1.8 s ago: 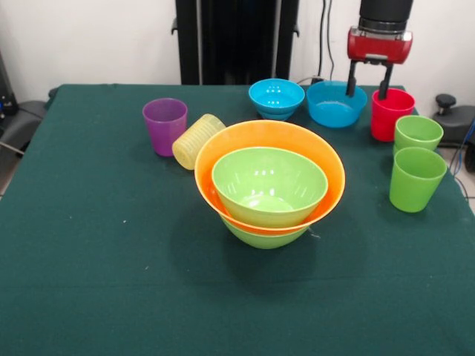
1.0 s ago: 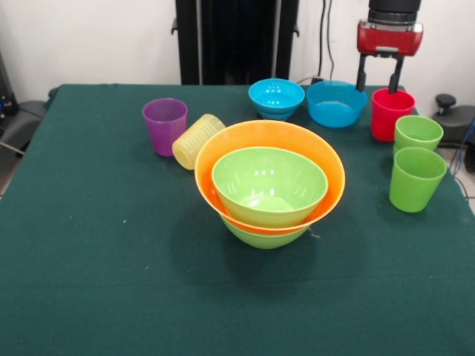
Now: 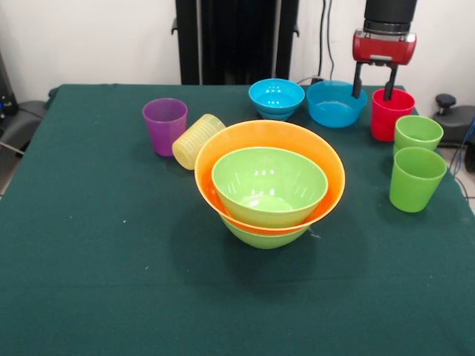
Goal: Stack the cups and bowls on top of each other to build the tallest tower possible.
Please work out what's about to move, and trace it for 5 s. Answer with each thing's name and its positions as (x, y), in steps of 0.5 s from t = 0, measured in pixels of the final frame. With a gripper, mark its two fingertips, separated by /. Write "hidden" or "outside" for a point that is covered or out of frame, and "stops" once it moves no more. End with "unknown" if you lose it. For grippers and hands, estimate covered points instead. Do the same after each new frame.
red cup: (391, 114) (391, 114) (388, 111) (387, 107) (386, 106) (390, 104) (391, 84) (375, 67) (348, 78) (350, 66) (378, 25)
gripper: (383, 102)/(360, 99) (379, 99)/(357, 96) (378, 96)/(357, 93) (380, 94)/(359, 91) (370, 92)/(370, 92) (372, 93)/(372, 93) (383, 62)/(383, 62) (354, 44)/(354, 44) (318, 62)/(318, 62) (332, 43)/(332, 43) outside

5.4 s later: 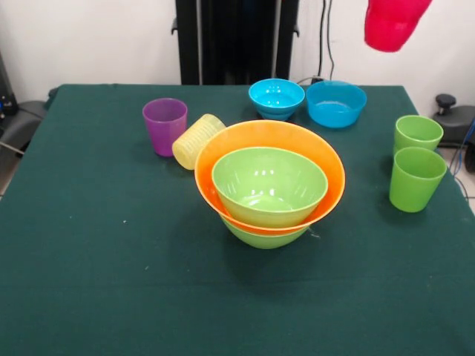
red cup: (396, 12) (342, 29) (259, 50) (243, 62) (254, 70) (266, 83) (278, 99) (287, 110) (292, 119) (291, 127) (288, 135)
gripper: outside outside (231, 20)/(231, 20) (218, 36)/(218, 36) (231, 42)/(231, 42) (243, 56)/(243, 56) (255, 73)/(255, 73) (268, 87)/(268, 87) (273, 98)/(273, 98) (268, 106)/(268, 106) (264, 112)/(264, 112)

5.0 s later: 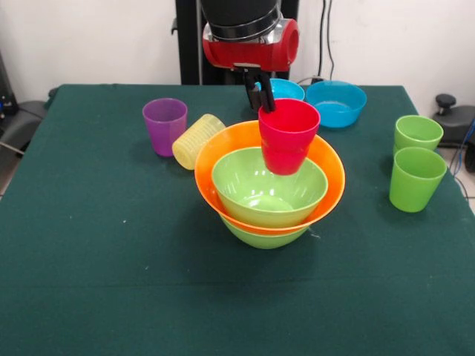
red cup: (288, 135) (286, 146) (282, 157) (281, 165) (281, 173) (280, 180) (278, 183) (279, 188) (276, 193) (273, 192) (271, 185)
gripper: (264, 112)/(264, 112) (263, 125)/(263, 125) (258, 138)/(258, 138) (258, 144)/(258, 144) (260, 155)/(260, 155) (257, 161)/(257, 161) (254, 163)/(254, 163) (258, 174)/(258, 174) (251, 187)/(251, 187) (249, 188)/(249, 188) (247, 174)/(247, 174)

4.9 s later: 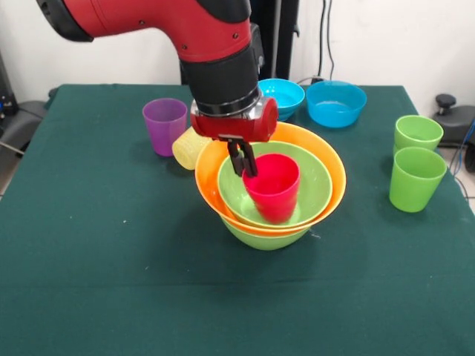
gripper: (248, 180)/(248, 180) (247, 160)/(240, 160) (256, 162)/(229, 159) (251, 151)/(223, 148) (251, 123)/(222, 120) (242, 106)/(214, 102) (217, 93)/(192, 89) (213, 70)/(189, 66) (235, 54)/(211, 51) (293, 41)/(268, 40) (335, 38)/(310, 38)

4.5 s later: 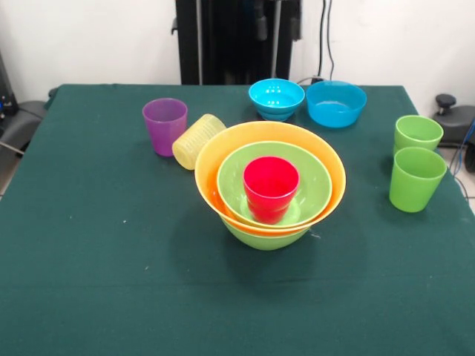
gripper: (293, 41)/(268, 40) (335, 38)/(310, 38) (327, 52)/(304, 50) (314, 66)/(292, 63) (310, 70)/(289, 68) (299, 74)/(279, 71) (299, 75)/(278, 71) (306, 74)/(286, 70) (306, 77)/(286, 73) (307, 80)/(287, 76) (308, 81)/(288, 77)

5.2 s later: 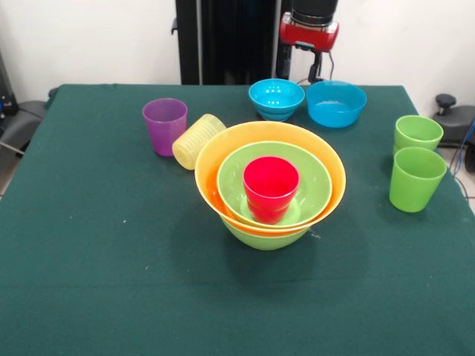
gripper: (308, 82)/(288, 77) (310, 82)/(290, 77) (316, 83)/(296, 78) (320, 85)/(299, 79) (320, 90)/(300, 85) (319, 98)/(299, 93) (319, 101)/(299, 96) (322, 102)/(302, 97) (335, 97)/(314, 92) (344, 86)/(321, 81) (327, 93)/(306, 87)

